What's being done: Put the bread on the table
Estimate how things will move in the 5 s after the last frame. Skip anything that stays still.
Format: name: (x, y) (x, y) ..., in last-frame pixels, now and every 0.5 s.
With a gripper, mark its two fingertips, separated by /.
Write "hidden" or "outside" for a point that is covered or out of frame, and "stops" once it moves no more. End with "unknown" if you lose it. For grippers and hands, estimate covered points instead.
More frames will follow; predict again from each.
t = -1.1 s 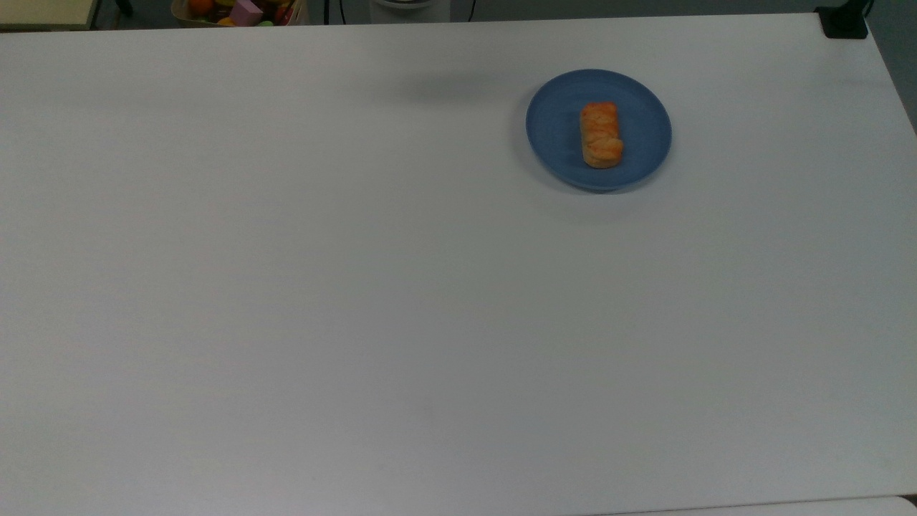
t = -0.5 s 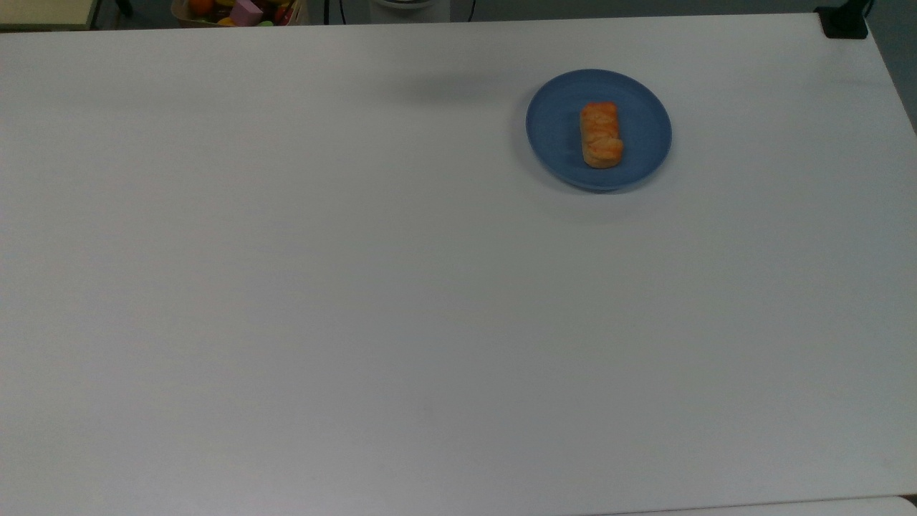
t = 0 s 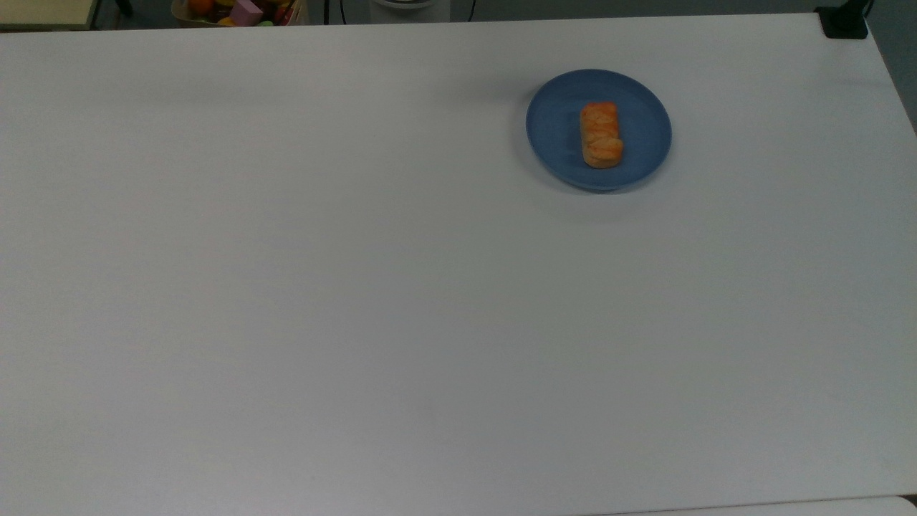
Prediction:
golden bread roll: (602, 135) (602, 135) (602, 135) (602, 135) (602, 135) (602, 135) (602, 134) (607, 118) (612, 88) (548, 73) (412, 72)
gripper: outside outside (598, 32)/(665, 31) (584, 94)/(644, 96) (572, 117)/(628, 121) (577, 126)/(629, 130) (593, 132)/(610, 133) (599, 123)/(608, 123) (614, 82)/(625, 84) (562, 70)/(573, 71) (409, 71)/(421, 72)

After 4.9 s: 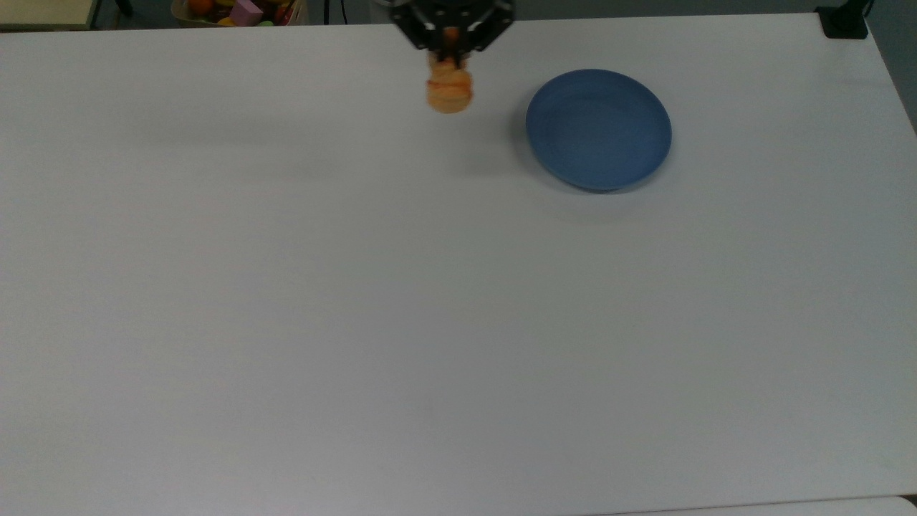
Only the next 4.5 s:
golden bread roll: (450, 73) (296, 70) (214, 65) (158, 106) (130, 159) (118, 226) (134, 280) (141, 304) stops
gripper: (446, 68)/(458, 69) (290, 64)/(303, 64) (203, 58)/(217, 58) (143, 98)/(157, 97) (122, 154)/(136, 155) (110, 218)/(124, 219) (127, 273)/(141, 274) (107, 286)/(154, 291) (91, 285)/(163, 294) (152, 243)/(229, 246)

